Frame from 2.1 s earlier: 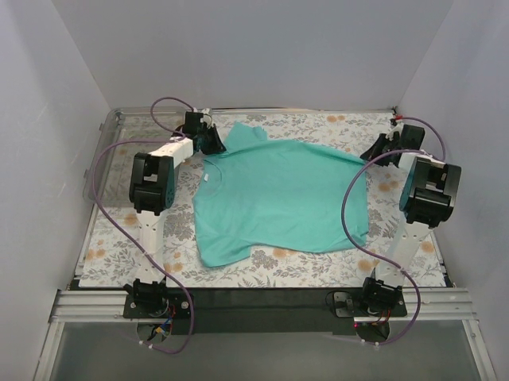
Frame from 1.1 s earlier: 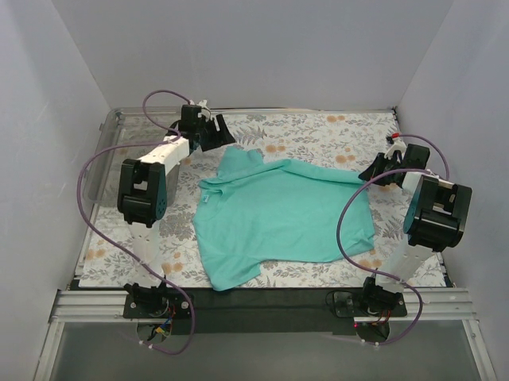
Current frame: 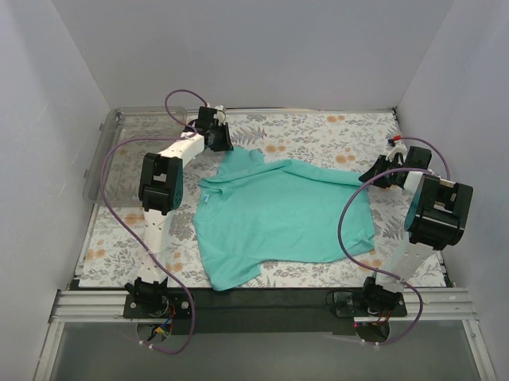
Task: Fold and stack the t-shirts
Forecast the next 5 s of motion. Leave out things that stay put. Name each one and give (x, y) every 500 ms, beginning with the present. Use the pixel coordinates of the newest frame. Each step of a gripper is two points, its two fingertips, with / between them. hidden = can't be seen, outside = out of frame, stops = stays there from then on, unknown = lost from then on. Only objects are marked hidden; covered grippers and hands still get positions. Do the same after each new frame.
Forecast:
robot's left gripper: (230, 150)/(234, 149) (233, 152)/(235, 152) (221, 111)/(223, 111) (215, 126)/(217, 126) (215, 136)/(218, 137) (219, 138)/(221, 138) (219, 139)/(221, 140) (218, 147)/(220, 148) (216, 157)/(218, 159) (216, 166)/(218, 167) (216, 171)/(218, 172)
robot's right gripper: (360, 178)/(362, 178) (361, 177)/(362, 178) (369, 159)/(371, 159) (367, 156)/(369, 156) (366, 160)/(367, 160) (365, 152)/(366, 152) (363, 150)/(364, 150) (359, 160)/(360, 160) (362, 161)/(363, 161) (362, 164)/(363, 164) (362, 168)/(363, 167)

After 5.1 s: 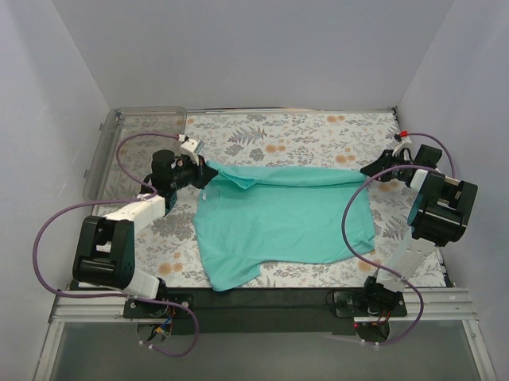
robot's left gripper: (217, 171)/(218, 172) (219, 173)/(221, 174) (214, 175)/(225, 181) (206, 160)/(224, 164) (200, 196)/(217, 190) (200, 251)/(214, 232) (199, 269)/(213, 249) (201, 276)/(215, 258) (208, 242)/(223, 228) (209, 239)/(223, 227) (208, 248)/(221, 235)
robot's right gripper: (361, 169)/(364, 169) (363, 167)/(369, 167) (358, 176)/(363, 176) (357, 180)/(362, 180) (359, 203)/(365, 196) (360, 243)/(361, 229) (362, 246)/(361, 233) (360, 244)/(360, 232) (323, 224)/(324, 215) (265, 185)/(266, 184) (252, 185)/(253, 185)

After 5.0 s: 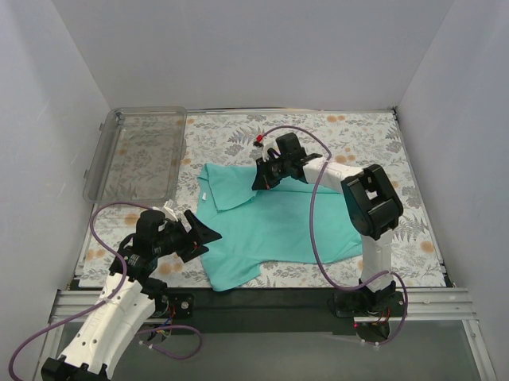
robot's left gripper: (208, 248)/(221, 235) (208, 248)/(220, 235) (206, 254)/(219, 239) (202, 282)/(216, 262) (210, 281)/(219, 269) (221, 270)/(223, 268) (231, 238)/(234, 234) (219, 220)/(232, 209) (206, 251)/(218, 244) (211, 252)/(219, 248) (227, 236)/(230, 234)
robot's right gripper: (252, 188)/(253, 188) (257, 194)/(258, 193) (265, 183)/(268, 177) (331, 228)/(336, 216) (336, 230)/(342, 217) (335, 232)/(341, 219) (335, 229)/(341, 217) (335, 228)/(341, 217) (334, 230)/(340, 219) (333, 231)/(339, 220) (318, 236)/(321, 223)

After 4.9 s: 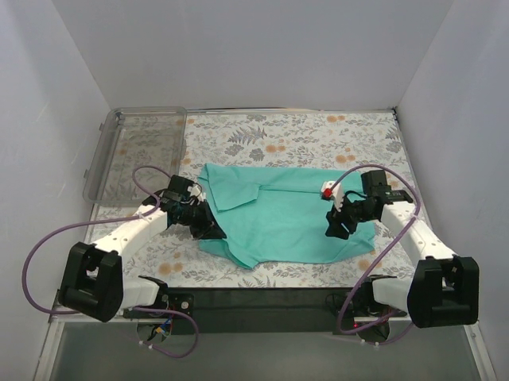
robot's left gripper: (225, 238)/(227, 236) (232, 232)/(235, 229) (229, 230)/(233, 225) (210, 204)/(223, 204) (176, 187)/(195, 190) (177, 194)/(194, 194) (180, 196)/(196, 196) (196, 200)/(211, 202) (200, 201)/(214, 216) (179, 197)/(198, 211) (162, 197)/(185, 210)
robot's right gripper: (325, 234)/(329, 222) (261, 247)/(257, 228) (239, 247)/(241, 227) (256, 253)/(251, 235) (237, 262)/(236, 243) (238, 269)/(237, 249) (240, 263)/(239, 250) (242, 246)/(242, 240) (251, 249)/(249, 238) (231, 253)/(232, 232) (236, 244)/(237, 236)

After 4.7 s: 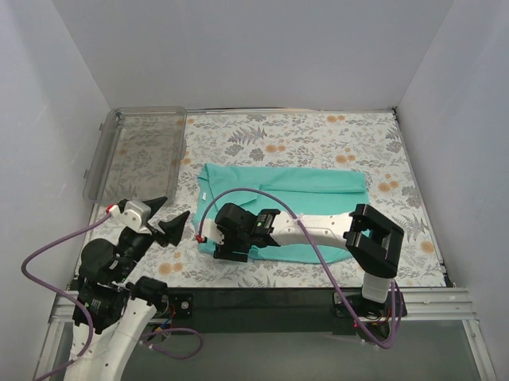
robot's left gripper: (167, 196)/(188, 209) (172, 200)/(193, 218) (210, 220)/(218, 239) (219, 227)/(224, 245) (218, 215)/(224, 233) (220, 217)/(225, 234) (224, 217)/(228, 232) (226, 222)/(227, 225) (220, 222)/(221, 226) (223, 225)/(224, 228) (224, 227)/(225, 230)
robot's right gripper: (233, 254)/(235, 234) (238, 238)/(239, 235) (242, 235)/(242, 233) (239, 239)/(239, 237) (238, 240)/(238, 238) (237, 241)/(237, 239) (237, 241)/(237, 239) (238, 243)/(238, 234) (299, 227)/(303, 195) (365, 251)/(365, 225) (368, 249)/(364, 225)

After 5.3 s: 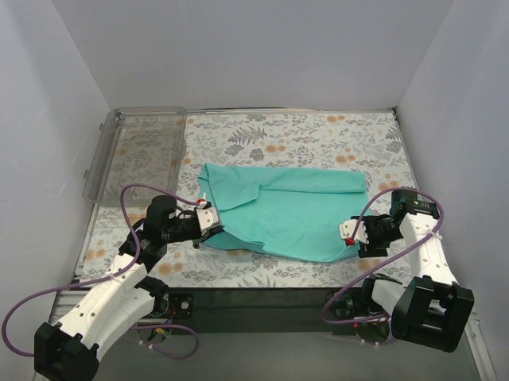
robot's left gripper: (225, 228)/(225, 231) (224, 227)/(225, 231) (224, 227)/(225, 230) (224, 227)/(225, 230) (215, 217)/(217, 220) (215, 214)/(217, 216) (219, 204)/(220, 207) (218, 190)/(220, 193) (223, 184)/(224, 186) (226, 179)/(228, 181) (226, 179)/(228, 181)
robot's right gripper: (363, 252)/(359, 232) (364, 246)/(361, 232) (363, 242)/(360, 234) (362, 238)/(362, 236) (369, 223)/(369, 220) stops

